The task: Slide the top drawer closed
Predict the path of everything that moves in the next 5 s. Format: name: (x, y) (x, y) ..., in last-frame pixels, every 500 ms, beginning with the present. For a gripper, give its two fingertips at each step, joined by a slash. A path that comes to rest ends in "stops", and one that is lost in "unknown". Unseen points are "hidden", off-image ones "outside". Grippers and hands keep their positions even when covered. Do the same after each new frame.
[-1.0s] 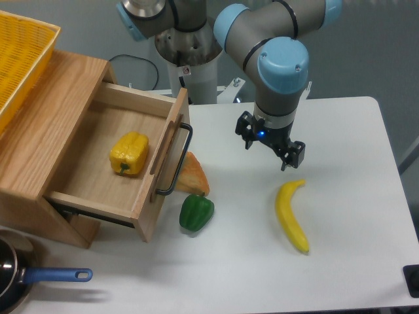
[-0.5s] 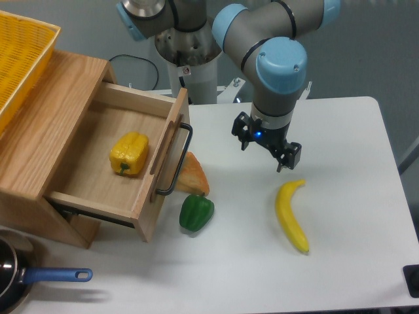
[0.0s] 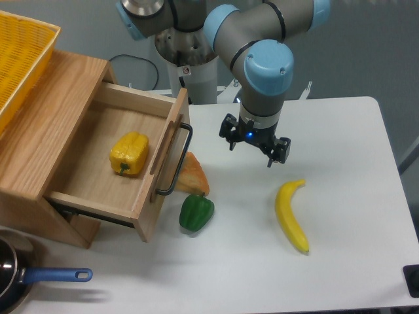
wooden top drawer with black handle: (119, 157) (119, 157) (119, 157) (119, 157) (111, 155) (100, 153) (87, 149) (69, 145) (54, 141) (44, 138) (40, 137)
yellow bell pepper: (129, 153) (129, 153) (129, 153) (129, 153) (121, 151) (110, 149) (98, 146) (82, 141) hidden hidden hidden
black robot gripper: (231, 150)/(269, 167) (235, 155)/(263, 166) (228, 160)/(236, 163) (200, 160)/(203, 161) (182, 157)/(185, 158) (168, 153)/(172, 155) (154, 151)/(158, 153) (136, 149)/(139, 151) (119, 147)/(122, 148) (108, 145)/(111, 146) (117, 147)/(125, 150)

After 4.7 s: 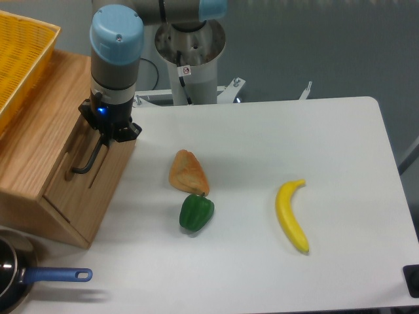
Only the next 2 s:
black robot gripper: (104, 144)/(107, 145) (128, 150)/(140, 154) (176, 152)/(203, 161) (243, 149)/(285, 165) (286, 145)/(325, 163)

